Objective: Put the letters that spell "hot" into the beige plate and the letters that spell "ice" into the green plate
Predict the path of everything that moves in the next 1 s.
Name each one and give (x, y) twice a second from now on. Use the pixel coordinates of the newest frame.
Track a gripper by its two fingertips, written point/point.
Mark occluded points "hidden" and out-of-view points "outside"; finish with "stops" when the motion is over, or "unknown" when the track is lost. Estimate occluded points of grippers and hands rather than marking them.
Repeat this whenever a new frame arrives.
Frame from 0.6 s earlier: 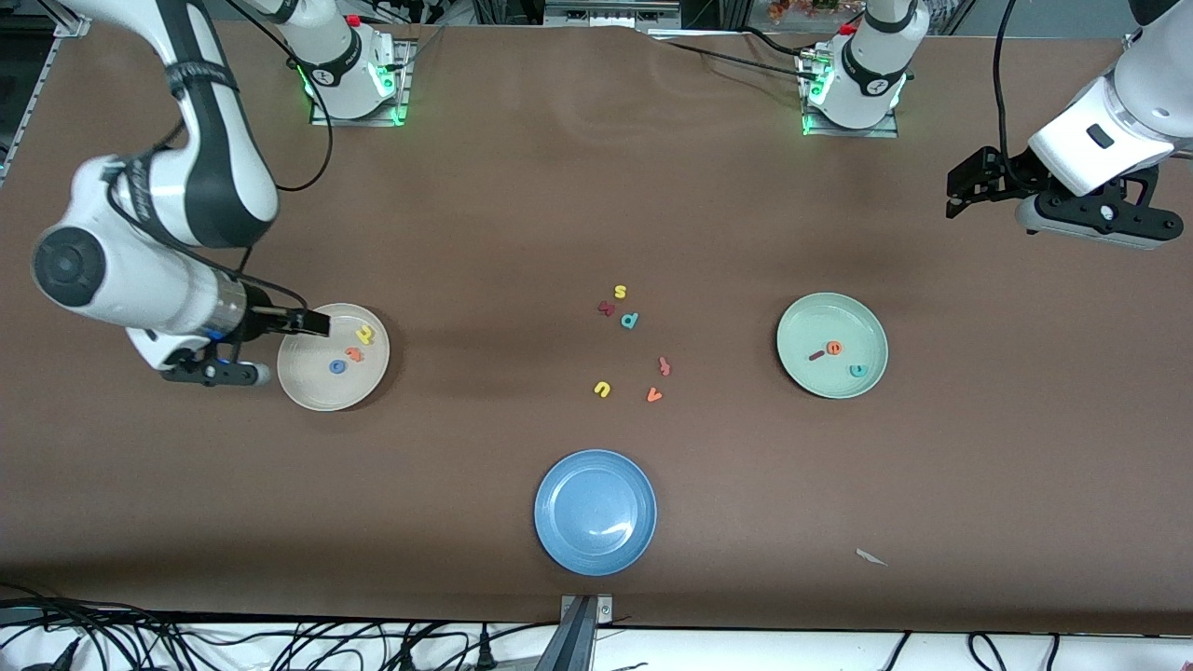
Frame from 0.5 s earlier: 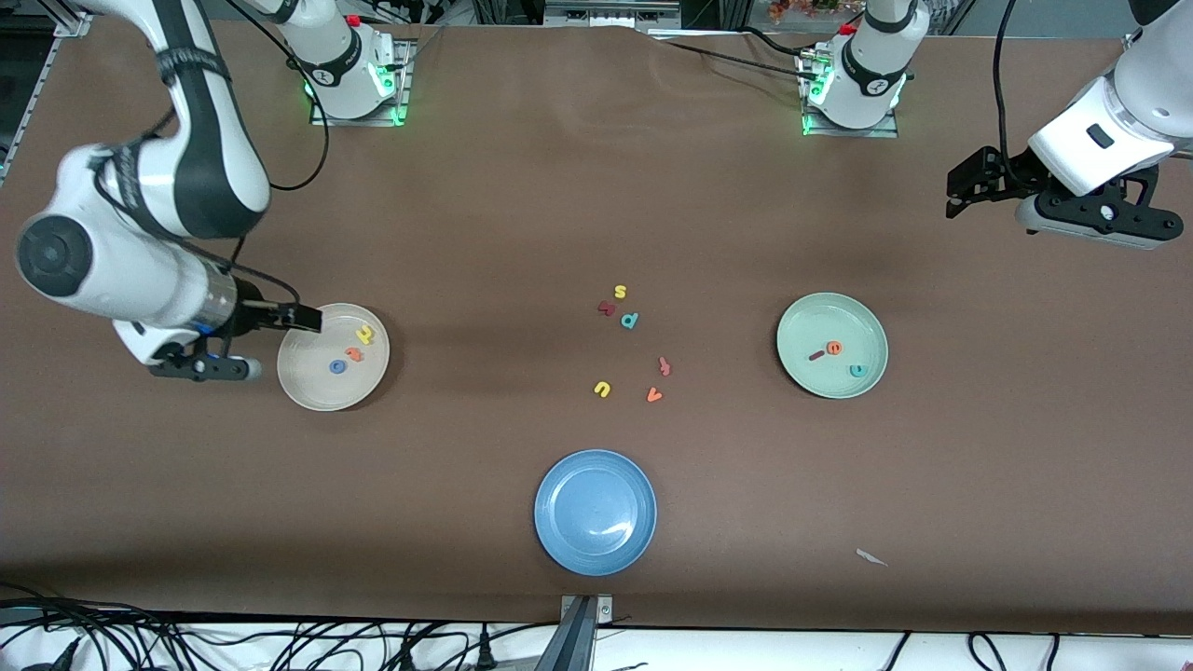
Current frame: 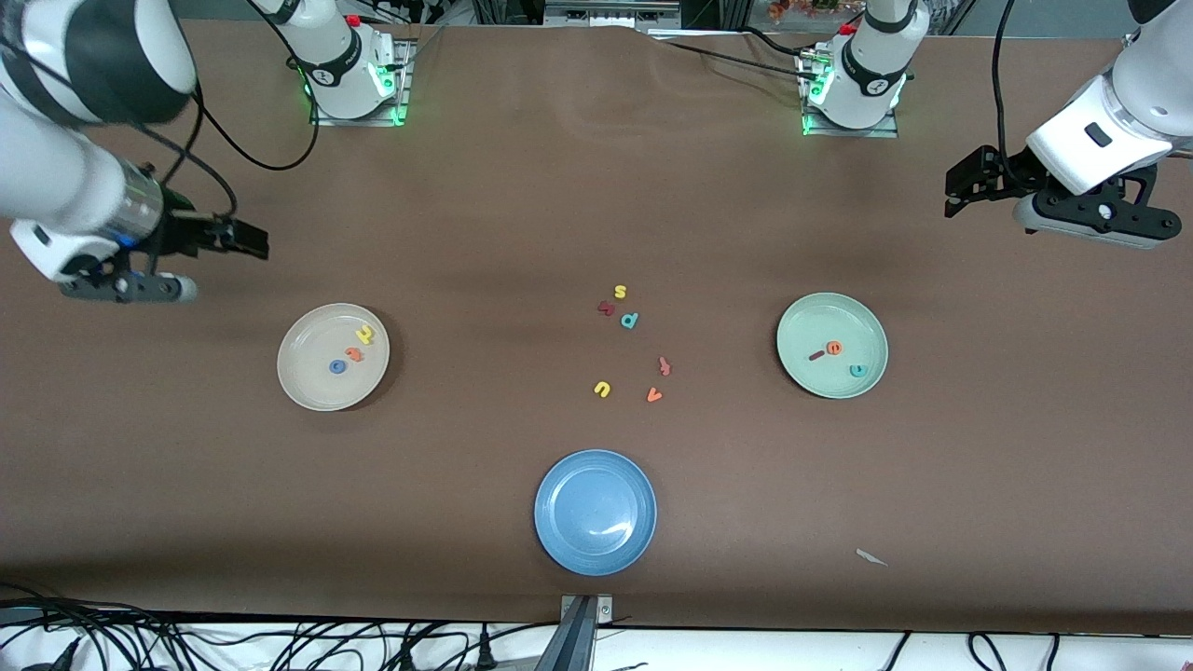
robot's right gripper: (200, 252)/(264, 254) (144, 198)/(213, 202) (150, 200)/(219, 203)

